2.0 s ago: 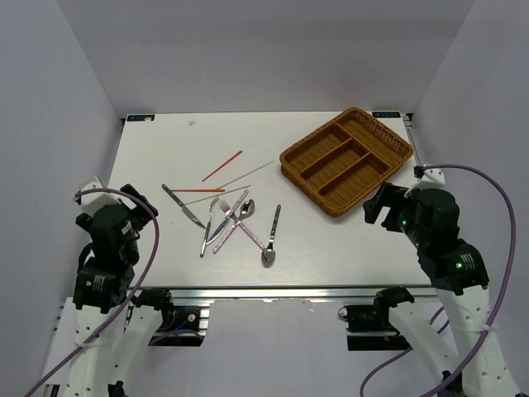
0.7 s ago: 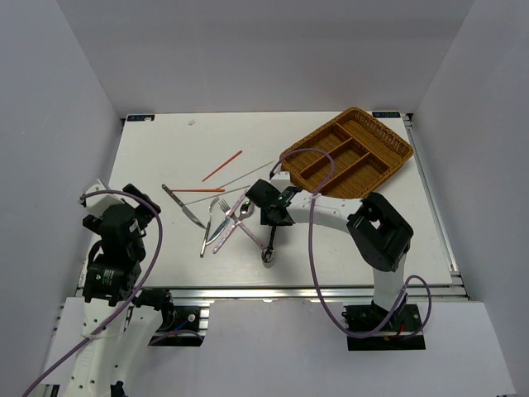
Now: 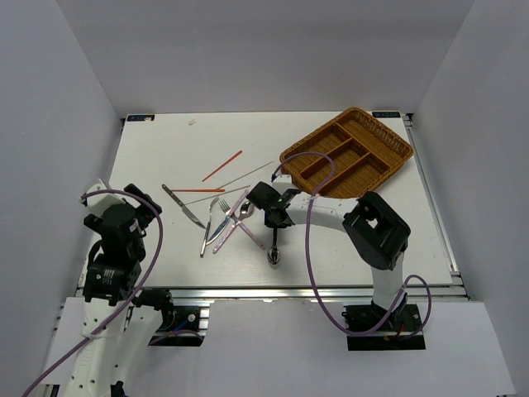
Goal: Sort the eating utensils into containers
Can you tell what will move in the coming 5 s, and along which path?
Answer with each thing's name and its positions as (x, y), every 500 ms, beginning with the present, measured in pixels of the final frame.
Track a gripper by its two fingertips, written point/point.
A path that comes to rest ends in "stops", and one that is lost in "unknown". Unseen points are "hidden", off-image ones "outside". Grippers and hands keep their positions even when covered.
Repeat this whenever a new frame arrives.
dark-handled spoon: (274, 237) (328, 191) (359, 176) (347, 184) stops
pink-handled spoon: (235, 225) (235, 225) (235, 225) (235, 225) (235, 225) (235, 225) (235, 225) (234, 224) (232, 223) (239, 222) (302, 182)
robot's right gripper: (275, 222)/(277, 222) (326, 161)/(328, 163) (374, 167)/(375, 169) (362, 165)/(371, 177) (270, 169)/(295, 176) (229, 219)/(253, 222) (227, 222)/(240, 225) (229, 224)/(239, 227) (234, 225)/(236, 226) (237, 222)/(239, 223) (306, 179)/(308, 180)

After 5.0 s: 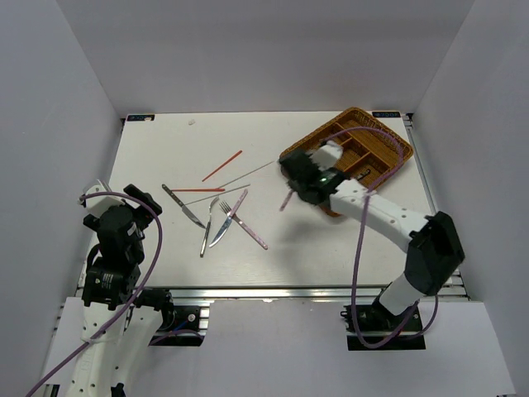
pink-handled spoon: (298, 182) (356, 183) (358, 187) stops
robot's left gripper: (121, 212)/(147, 194) (121, 212)/(147, 194) (122, 212)/(148, 194) (122, 212)/(149, 194) (123, 212)/(149, 194) (123, 212)/(149, 194) (171, 216)/(197, 207) (181, 221)/(206, 213) (184, 219)/(209, 212) (171, 211)/(198, 203) (164, 207)/(191, 197)
robot's right gripper: (298, 180)/(300, 181) (359, 178)/(360, 179) (350, 163)/(366, 176) (253, 186)/(273, 177) (236, 212)/(249, 201) (237, 213)/(246, 204) (237, 214)/(249, 205) (245, 225)/(256, 217) (245, 230)/(255, 222) (250, 230)/(250, 230) (257, 234)/(258, 233)

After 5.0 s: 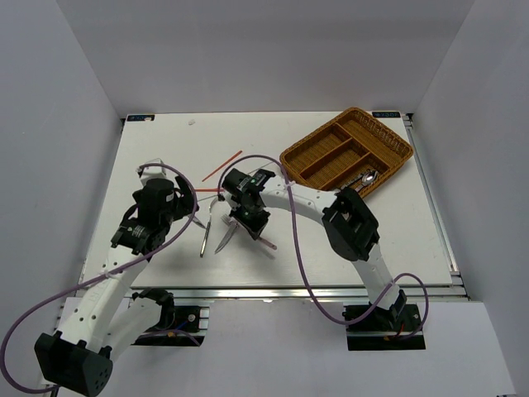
pink-handled fork: (250, 232) (230, 239) (233, 231) (253, 220) (270, 224) (270, 224) (272, 216) (318, 162) (338, 170) (340, 169) hidden
pink-handled knife: (233, 225) (228, 220) (238, 216) stops
robot's left gripper: (164, 206)/(191, 197) (164, 207)/(191, 197) (163, 202)/(190, 191) (161, 205)/(188, 194) (159, 205)/(187, 194) (152, 205)/(179, 193) (153, 206)/(180, 193) (153, 206)/(181, 194) (163, 206)/(190, 196) (194, 228)/(218, 224) (199, 234)/(208, 233)
robot's right gripper: (254, 238)/(255, 237) (228, 235)/(228, 235) (217, 218)/(217, 218) (257, 141)/(257, 141) (275, 170)/(296, 172) (257, 215)/(269, 212) (268, 210)/(268, 210) (343, 146)/(343, 147) (339, 145)/(354, 161) (312, 151)/(333, 158) (298, 180)/(318, 182)

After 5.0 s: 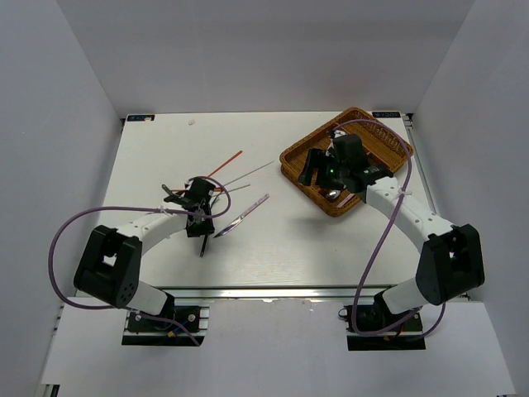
dark-handled fork: (208, 227) (206, 226) (211, 218) (238, 188) (261, 185) (322, 168) (335, 169) stops
robot's left gripper: (199, 234)/(208, 233) (204, 236)/(206, 236) (205, 225)/(207, 225) (240, 201)/(242, 201) (240, 204)/(255, 203) (178, 198)/(206, 193) (167, 206)/(196, 200) (153, 204)/(183, 195) (145, 206)/(174, 194) stops
robot's right gripper: (299, 180)/(319, 182) (294, 180)/(314, 182) (285, 185)/(304, 187) (244, 190)/(261, 191) (238, 189)/(240, 189) (323, 156)/(325, 157) (333, 153)/(346, 165) (306, 130)/(327, 135) (255, 215)/(259, 195) (253, 209)/(253, 194) (254, 216)/(254, 215)

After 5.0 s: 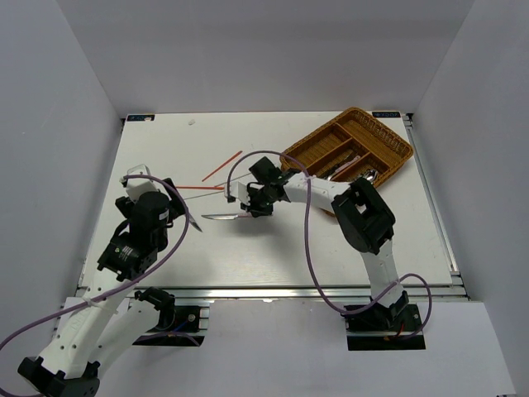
pink-handled knife: (236, 216) (236, 231) (251, 199) (300, 131) (330, 137) (324, 142) (318, 153) (315, 158) stops
robot's left gripper: (146, 206)/(175, 194) (145, 206)/(174, 194) (144, 206)/(173, 195) (144, 207)/(174, 195) (146, 207)/(175, 195) (146, 207)/(175, 195) (146, 207)/(175, 195) (146, 207)/(175, 195) (151, 208)/(179, 196) (162, 200)/(180, 188) (167, 197)/(179, 190)
robot's right gripper: (254, 216)/(254, 215) (254, 231)/(254, 230) (262, 209)/(262, 208) (302, 142)/(303, 143) (324, 143)/(325, 144) (314, 144)/(315, 145) (308, 154)/(309, 155) (307, 149)/(312, 159) (302, 128)/(318, 145) (305, 159)/(331, 159) (291, 191)/(314, 186)

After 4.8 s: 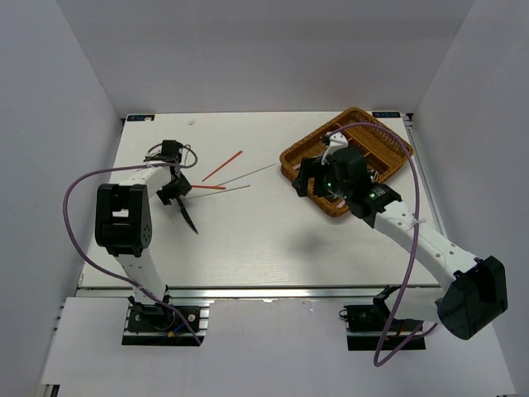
dark-handled knife: (182, 208) (181, 214) (179, 225) (195, 212) (206, 212) (212, 210) (275, 164) (318, 141) (318, 153) stops
robot's left gripper: (169, 203)/(182, 195) (170, 198)/(176, 194) (167, 213)/(168, 212) (179, 192)/(181, 191) (202, 195)/(203, 194) (202, 194)/(207, 191) (141, 200)/(167, 186) (135, 206)/(162, 192) stops
robot's right gripper: (293, 182)/(317, 179) (287, 193)/(309, 189) (281, 196)/(301, 189) (244, 216)/(255, 209) (205, 205)/(215, 200) (203, 202)/(203, 202) (299, 152)/(300, 153) (327, 134)/(328, 135) (321, 137)/(327, 147) (291, 113)/(312, 122) (231, 188)/(238, 170)

